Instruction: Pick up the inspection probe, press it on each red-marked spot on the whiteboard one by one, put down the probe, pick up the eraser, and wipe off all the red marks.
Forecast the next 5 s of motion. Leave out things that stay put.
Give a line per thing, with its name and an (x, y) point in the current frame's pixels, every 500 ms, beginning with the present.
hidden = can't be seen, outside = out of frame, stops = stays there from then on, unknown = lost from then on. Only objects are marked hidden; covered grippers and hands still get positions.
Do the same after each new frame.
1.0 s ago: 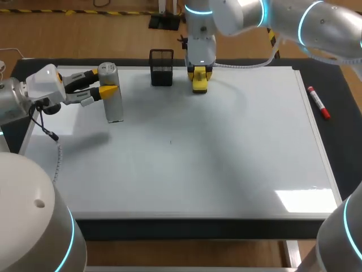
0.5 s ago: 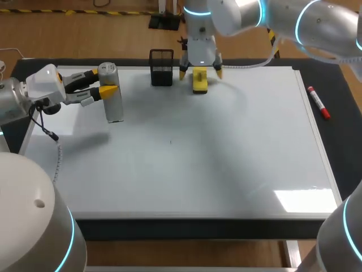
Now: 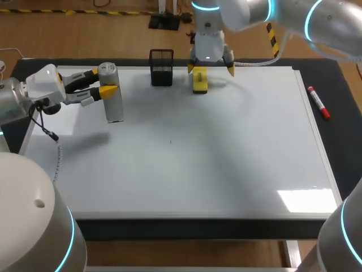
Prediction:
gray inspection probe: (111, 93) (111, 93) (111, 93) (111, 93) (112, 93) (113, 92) (124, 63) (136, 35) (148, 27) (158, 27) (159, 31)
robot's left gripper: (109, 79) (109, 79) (109, 79) (109, 79) (109, 79) (110, 78) (114, 48) (132, 19) (150, 11) (157, 13) (157, 17)
robot's right gripper: (211, 75) (220, 59) (233, 47) (242, 38) (245, 35) stops

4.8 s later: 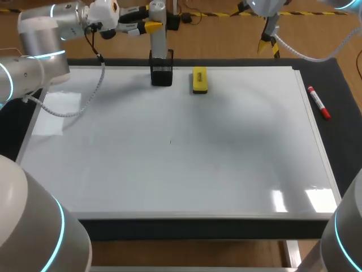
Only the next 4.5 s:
gray inspection probe: (158, 29) (159, 33) (159, 37) (160, 42) (160, 46) (161, 51) stops
robot's left gripper: (158, 16) (158, 19) (159, 24) (159, 29) (159, 34) (160, 38) (159, 41) (159, 41) (159, 38) (152, 32)

